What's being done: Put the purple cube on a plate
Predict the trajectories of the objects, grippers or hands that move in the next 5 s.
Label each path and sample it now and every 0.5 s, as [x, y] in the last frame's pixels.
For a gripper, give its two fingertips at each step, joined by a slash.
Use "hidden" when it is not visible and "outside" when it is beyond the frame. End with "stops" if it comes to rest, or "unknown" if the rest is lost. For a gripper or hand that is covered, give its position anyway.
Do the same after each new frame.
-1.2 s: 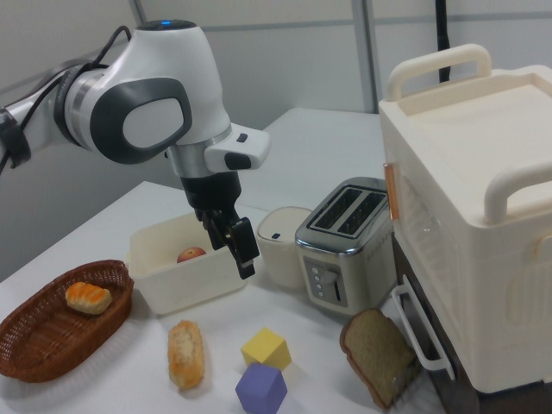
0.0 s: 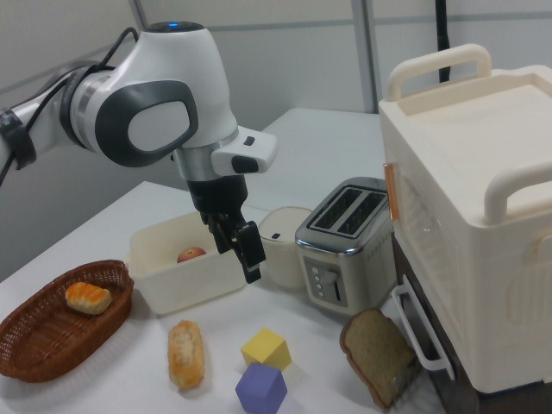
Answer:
gripper: [254, 280]/[228, 253] [254, 279]/[228, 253] [254, 279]/[228, 253] [254, 279]/[228, 253] [254, 279]/[227, 253] [252, 294]/[216, 272] [269, 344]/[228, 327] [293, 391]/[250, 378] [282, 391]/[240, 378] [284, 397]/[245, 385] [265, 397]/[239, 390]

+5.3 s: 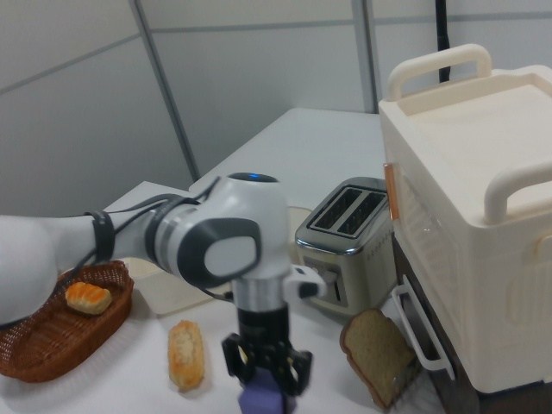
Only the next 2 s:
gripper: [287, 412]/[255, 404] outside outside outside [252, 308]/[216, 288]

